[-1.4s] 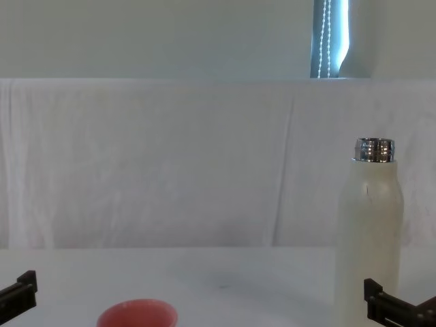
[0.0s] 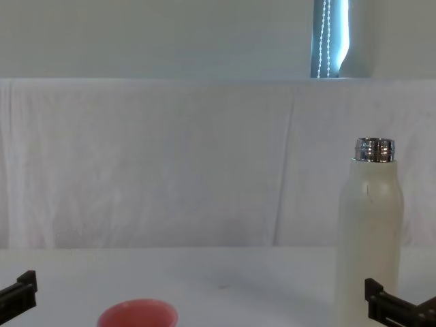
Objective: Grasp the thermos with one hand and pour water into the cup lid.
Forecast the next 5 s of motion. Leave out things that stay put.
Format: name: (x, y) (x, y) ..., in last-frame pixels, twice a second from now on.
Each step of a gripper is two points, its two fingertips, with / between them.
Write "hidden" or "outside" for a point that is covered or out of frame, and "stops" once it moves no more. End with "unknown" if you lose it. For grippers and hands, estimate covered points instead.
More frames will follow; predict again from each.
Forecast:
cream thermos with steel neck: (369, 244) (369, 244) (369, 244) (369, 244) (369, 244) (369, 244) (368, 243) (368, 243) (367, 242) (366, 237) (364, 232)
robot's right gripper: (368, 277)/outside (365, 279)/(432, 270) (353, 261)/(413, 252) (350, 241)/(408, 233) (351, 242)/(406, 235) (349, 254)/(403, 248) (345, 255)/(399, 250) (340, 253)/(393, 248) (334, 259)/(386, 255) stops

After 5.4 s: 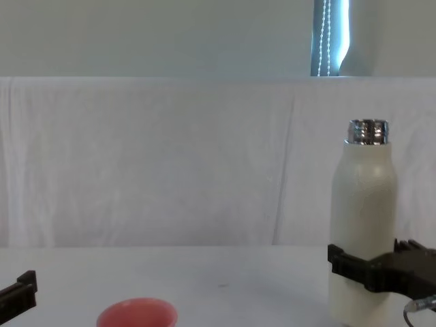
cream thermos with steel neck: (363, 228) (351, 209) (329, 215) (304, 227) (283, 243) (273, 249) (270, 242) (266, 237) (263, 239) (263, 244) (261, 245)
robot's right gripper: (331, 245)/(380, 238) (326, 236)/(374, 211) (317, 241)/(360, 197) (304, 256)/(337, 198) (295, 281)/(317, 218) (287, 282)/(306, 218) (285, 273)/(306, 211) (281, 270)/(302, 208) (276, 270)/(296, 208) (281, 274)/(299, 212) (282, 274)/(298, 212)

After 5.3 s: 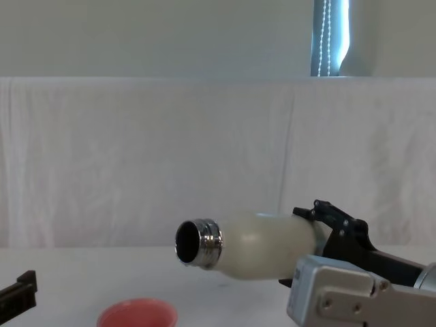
cream thermos with steel neck: (260, 246) (249, 245) (242, 246) (239, 249) (238, 250) (237, 251) (234, 252) (232, 253) (229, 254) (223, 254) (221, 254)
robot's right gripper: (278, 274)/(293, 212) (267, 270)/(281, 208) (261, 270)/(273, 208) (261, 270)/(272, 208) (261, 271)/(271, 210) (260, 270)/(269, 208) (258, 270)/(267, 209) (258, 271)/(266, 210) (252, 271)/(260, 210) (246, 271)/(254, 209) (245, 270)/(252, 209)

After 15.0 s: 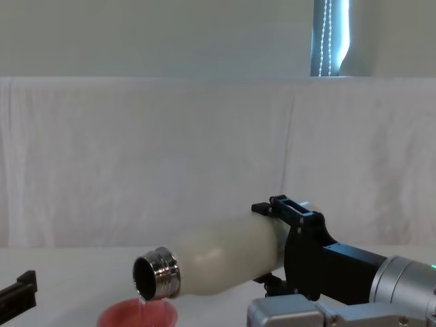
cream thermos with steel neck: (221, 255) (221, 253) (222, 254) (225, 240) (249, 204) (302, 191) (353, 178) (382, 186) (375, 203) (359, 220) (350, 230)
robot's right gripper: (246, 270)/(251, 208) (247, 268)/(252, 207) (246, 271)/(253, 209) (245, 263)/(258, 200) (250, 242)/(280, 183) (290, 234)/(330, 186) (324, 218)/(372, 186) (349, 211)/(398, 201) (340, 220)/(386, 219) (321, 242)/(366, 232) (324, 254)/(369, 243)

